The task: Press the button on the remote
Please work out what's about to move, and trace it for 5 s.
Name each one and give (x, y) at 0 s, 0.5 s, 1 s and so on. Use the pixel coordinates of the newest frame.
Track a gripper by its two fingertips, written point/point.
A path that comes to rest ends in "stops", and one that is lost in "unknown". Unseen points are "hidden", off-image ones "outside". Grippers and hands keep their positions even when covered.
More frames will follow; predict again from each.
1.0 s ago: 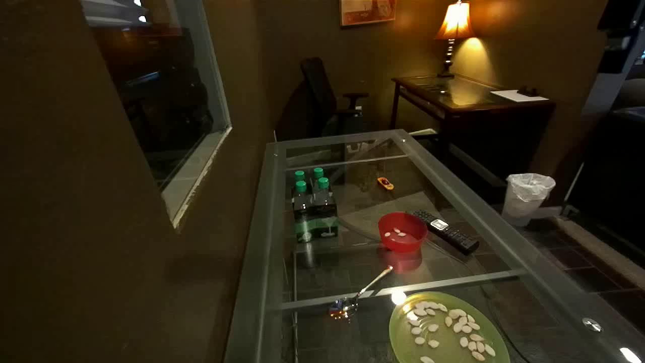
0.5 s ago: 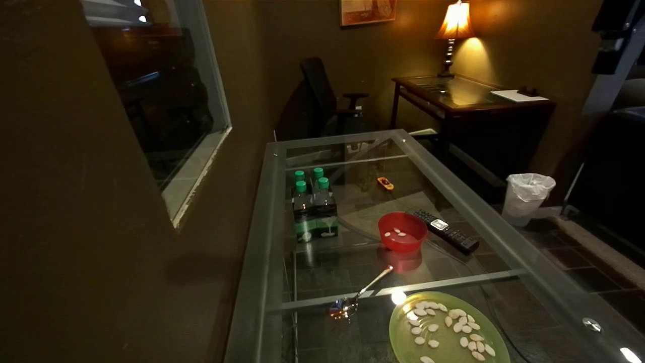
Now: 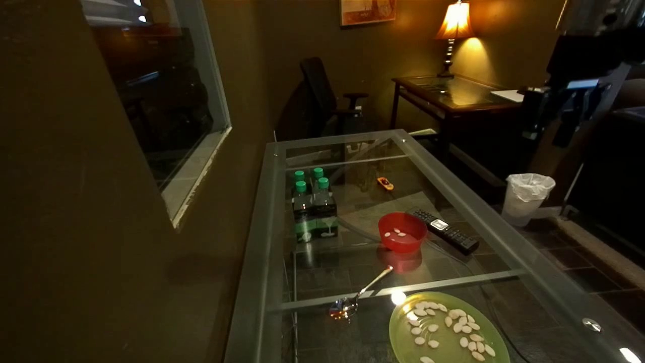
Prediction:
gripper: (560, 142)/(529, 148) (527, 204)/(516, 206) (496, 225)/(496, 225) (491, 228)/(490, 228) (479, 234)/(479, 234) (473, 239)/(472, 239) (469, 242)/(468, 242) stops

